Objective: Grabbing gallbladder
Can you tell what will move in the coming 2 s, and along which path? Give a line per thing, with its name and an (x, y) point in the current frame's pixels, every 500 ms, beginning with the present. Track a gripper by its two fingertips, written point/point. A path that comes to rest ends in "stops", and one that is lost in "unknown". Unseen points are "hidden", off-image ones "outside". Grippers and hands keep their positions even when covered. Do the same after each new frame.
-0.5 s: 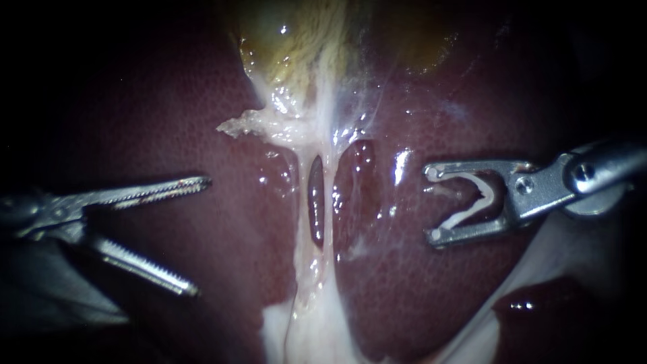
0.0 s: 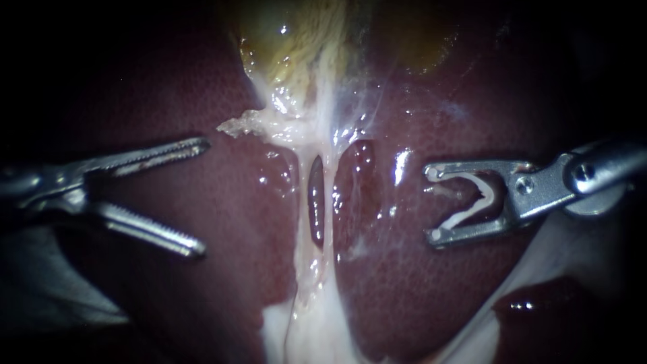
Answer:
yellow-green gallbladder: (297, 61) (297, 61) (297, 61) (297, 61) (288, 49)
left gripper: (208, 144)/(203, 251) (248, 101)/(247, 198) (273, 127)/(277, 161) (271, 127)/(274, 141) (232, 87)/(236, 99)

